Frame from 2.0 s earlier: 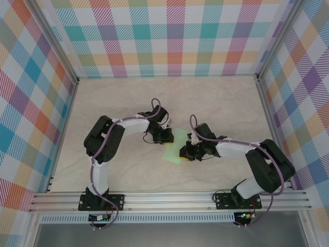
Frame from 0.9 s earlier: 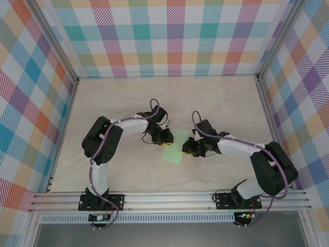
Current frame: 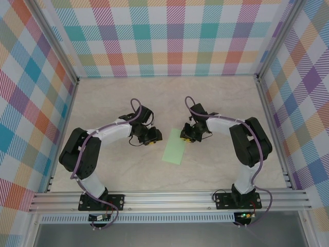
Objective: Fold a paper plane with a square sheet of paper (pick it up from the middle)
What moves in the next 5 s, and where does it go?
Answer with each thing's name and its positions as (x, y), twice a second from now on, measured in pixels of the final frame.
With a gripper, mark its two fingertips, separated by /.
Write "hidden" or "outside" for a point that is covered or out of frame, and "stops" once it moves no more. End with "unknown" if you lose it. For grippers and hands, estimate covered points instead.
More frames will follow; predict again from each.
light green folded paper: (175, 146) (175, 146) (174, 146) (172, 145) (170, 144) (167, 143) (166, 143) (170, 146) stops
robot's left gripper: (155, 142)/(160, 140) (155, 142)/(161, 140) (155, 142)/(161, 140) (158, 141)/(165, 138) (155, 141)/(161, 138) (148, 137)/(155, 132) (147, 137)/(155, 132) (150, 140)/(158, 135) (155, 144)/(163, 139) (159, 146)/(166, 141) (162, 146)/(167, 142)
robot's right gripper: (182, 138)/(184, 140) (186, 137)/(191, 138) (183, 138)/(185, 139) (179, 136)/(182, 137) (175, 133)/(175, 133) (170, 127)/(170, 127) (171, 132)/(172, 133) (177, 133)/(182, 136) (173, 142)/(179, 144) (177, 148)/(183, 150) (178, 147)/(183, 150)

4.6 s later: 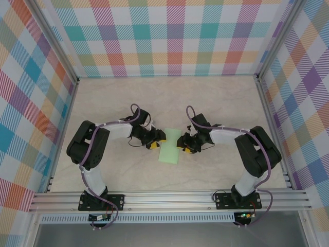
robot's left gripper: (160, 146)/(166, 141) (162, 146)/(167, 142) (164, 143)/(168, 140) (164, 143)/(168, 140) (164, 143)/(168, 140) (164, 143)/(168, 140) (164, 143)/(168, 140) (160, 140)/(166, 136) (154, 138)/(161, 134) (153, 141)/(160, 137) (153, 143)/(160, 139)
robot's right gripper: (177, 147)/(183, 150) (178, 148)/(184, 151) (174, 149)/(182, 150) (158, 162)/(168, 157) (159, 161)/(168, 155) (160, 161)/(168, 156) (164, 156)/(167, 155) (169, 156)/(169, 156) (169, 153)/(169, 153) (171, 150)/(171, 150) (176, 150)/(176, 150)

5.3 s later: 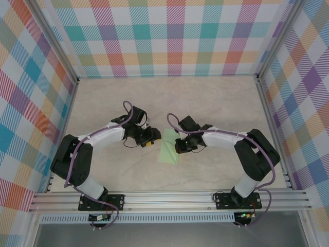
robot's left gripper: (154, 143)/(161, 140) (157, 144)/(162, 142) (160, 145)/(164, 143) (161, 144)/(164, 142) (161, 144)/(164, 142) (161, 144)/(164, 142) (161, 144)/(164, 142) (161, 144)/(165, 143) (165, 141)/(167, 140) (169, 142)/(171, 140) (170, 144)/(171, 143)

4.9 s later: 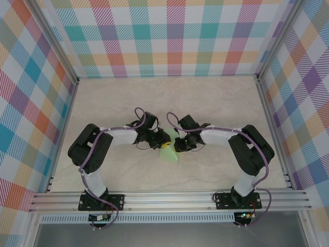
robot's right gripper: (176, 149)/(177, 149) (176, 149)/(177, 149) (175, 149)/(178, 148) (173, 149)/(174, 149) (171, 155)/(172, 155) (170, 156)/(172, 156) (172, 157)/(174, 158) (174, 157)/(176, 158) (171, 158)/(172, 158) (173, 160)/(175, 160) (174, 161)/(176, 161)

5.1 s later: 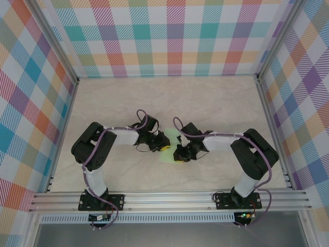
robot's left gripper: (169, 148)/(170, 147) (169, 148)/(170, 147) (169, 148)/(170, 147) (169, 147)/(171, 146) (170, 143)/(172, 141) (172, 150)/(172, 149) (171, 149)/(171, 149) (168, 147)/(168, 147) (166, 147)/(166, 147) (162, 143)/(162, 143) (159, 141)/(159, 141)

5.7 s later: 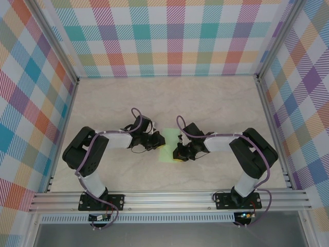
robot's left gripper: (165, 144)/(166, 144) (164, 146)/(165, 146) (164, 146)/(165, 146) (164, 146)/(165, 146) (164, 146)/(165, 146) (164, 146)/(165, 146) (165, 146)/(165, 146) (165, 146)/(165, 146) (164, 145)/(165, 145) (163, 144)/(165, 143) (152, 135)/(156, 133)
robot's right gripper: (173, 159)/(174, 159) (172, 155)/(172, 155) (166, 151)/(167, 151) (167, 152)/(168, 153) (171, 157)/(172, 157) (174, 160)/(175, 161) (176, 163)/(178, 164) (176, 152)/(181, 154) (173, 149)/(177, 151) (172, 149)/(175, 151) (173, 151)/(174, 152)

